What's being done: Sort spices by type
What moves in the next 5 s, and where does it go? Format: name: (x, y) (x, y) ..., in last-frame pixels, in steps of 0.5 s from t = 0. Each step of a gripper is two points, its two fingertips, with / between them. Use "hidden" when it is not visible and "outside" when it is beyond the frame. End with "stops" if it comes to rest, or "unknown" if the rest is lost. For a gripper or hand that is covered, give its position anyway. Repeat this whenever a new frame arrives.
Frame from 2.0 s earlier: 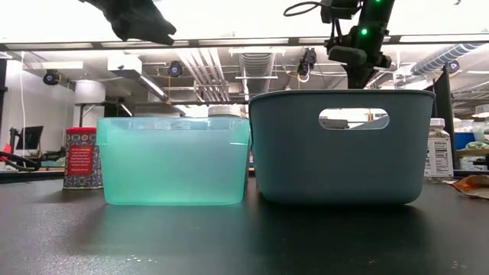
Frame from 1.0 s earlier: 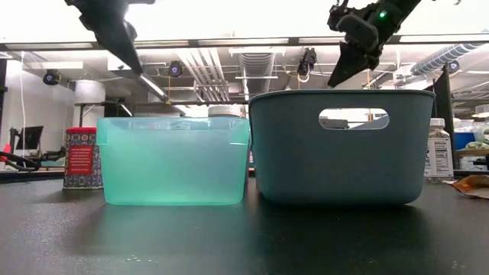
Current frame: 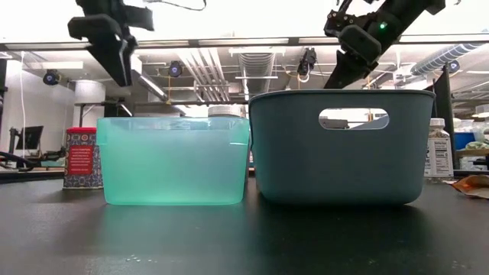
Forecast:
orange spice packet: hidden hidden hidden hidden hidden hidden hidden hidden hidden (185, 84) (204, 66)
left gripper: (123, 86)/(131, 86) (137, 125)/(147, 124) (136, 143)/(149, 141) (136, 159)/(151, 157) (137, 171)/(152, 170) (138, 175)/(151, 173) (141, 176)/(148, 175) (143, 171)/(147, 170) (151, 138)/(155, 136) (170, 94)/(173, 92) (193, 79)/(196, 76)
right gripper: (321, 91)/(325, 93) (323, 94)/(327, 97) (326, 103)/(330, 105) (328, 110)/(332, 112) (328, 110)/(332, 112) (328, 110)/(332, 112) (328, 110)/(332, 112) (328, 110)/(332, 112) (324, 104)/(328, 107) (310, 89)/(313, 92) (287, 46)/(290, 52)

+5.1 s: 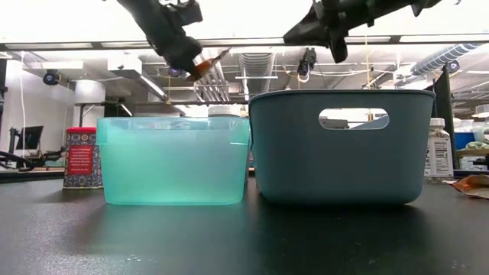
orange spice packet: (208, 65) (231, 63) (240, 61) (248, 59) (269, 64) (286, 79) hidden hidden hidden hidden hidden
left gripper: (197, 78)/(200, 75) (225, 75)/(228, 73) (234, 73)/(237, 71) (243, 72)/(246, 69) (224, 63)/(228, 59) (205, 39)/(209, 33) outside outside outside outside outside
right gripper: (283, 37)/(285, 43) (271, 27)/(280, 47) (261, 36)/(269, 52) (251, 45)/(258, 57) (274, 55)/(280, 61) (295, 79)/(300, 81) (304, 118)/(309, 119) (301, 135)/(307, 135) (299, 141)/(305, 142) (298, 148)/(303, 148) (295, 149)/(306, 150)

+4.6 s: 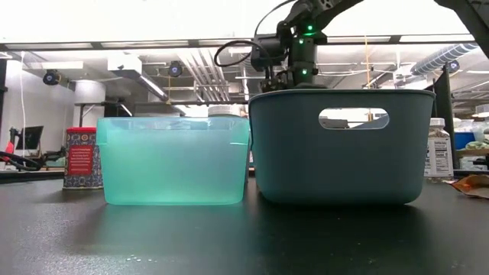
left gripper: outside outside outside outside outside outside outside (157, 6)/(164, 6) (126, 44)/(138, 43) (87, 92)/(107, 89) (86, 99)/(108, 99)
right gripper: (297, 149)/(303, 150) (294, 149)/(306, 150) (290, 147)/(305, 148) (287, 123)/(297, 125) (299, 78)/(302, 87) (344, 69)/(347, 74) (383, 66)/(387, 71) (403, 66)/(410, 68) (402, 78)/(414, 77) (398, 92)/(415, 89) (393, 91)/(412, 86)

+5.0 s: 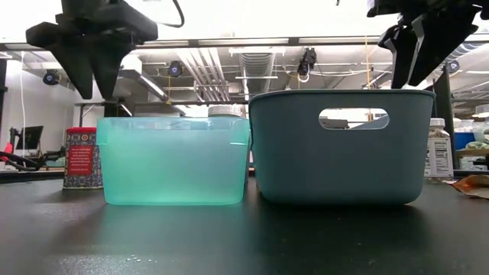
left gripper: (86, 99)/(108, 99) (84, 99)/(109, 99) (88, 101)/(118, 101) (81, 104)/(115, 104) (80, 110)/(112, 112) (84, 113)/(114, 116) (90, 115)/(117, 118) (96, 117)/(121, 120) (96, 116)/(127, 121) (86, 115)/(122, 120) (76, 116)/(116, 120)

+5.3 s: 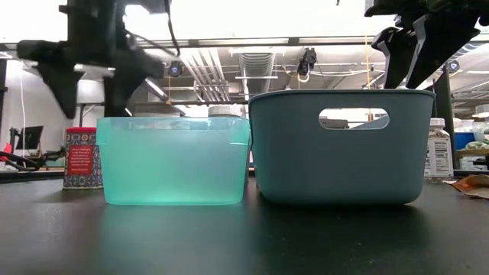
patterned spice tin with red lid: (84, 158) (80, 158) (97, 131) (124, 63) (224, 3) (307, 2) (326, 0) (340, 1) (367, 6) (374, 7) (371, 3)
left gripper: (70, 119)/(112, 122) (63, 154)/(103, 159) (76, 125)/(104, 130) (102, 53)/(121, 60) outside outside outside outside outside outside outside
right gripper: (387, 92)/(410, 89) (386, 92)/(409, 89) (374, 82)/(396, 79) (358, 64)/(377, 63) (368, 27)/(371, 29) (329, 0)/(338, 3) outside outside (370, 4)/(377, 7) (380, 10)/(386, 7) (374, 4)/(380, 3)

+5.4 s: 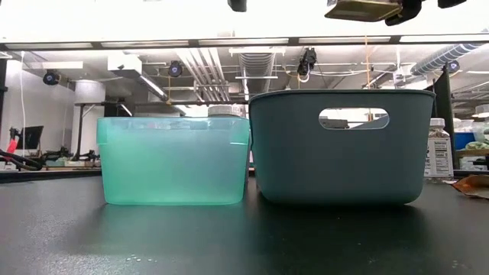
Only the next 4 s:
patterned spice tin with red lid: (368, 0) (362, 0) (361, 0) (358, 3) (355, 6) (356, 4) (357, 2) (334, 44) (316, 78)
left gripper: outside (342, 0)/(345, 0) (344, 0)/(348, 0) (346, 3)/(351, 4) (348, 6)/(353, 7) (348, 7)/(353, 6) (348, 8)/(353, 4) outside outside
right gripper: (370, 0)/(376, 0) (364, 0)/(371, 0) (363, 0)/(369, 0) (364, 0)/(372, 0) (364, 0)/(374, 0) outside outside outside (309, 72)/(314, 70)

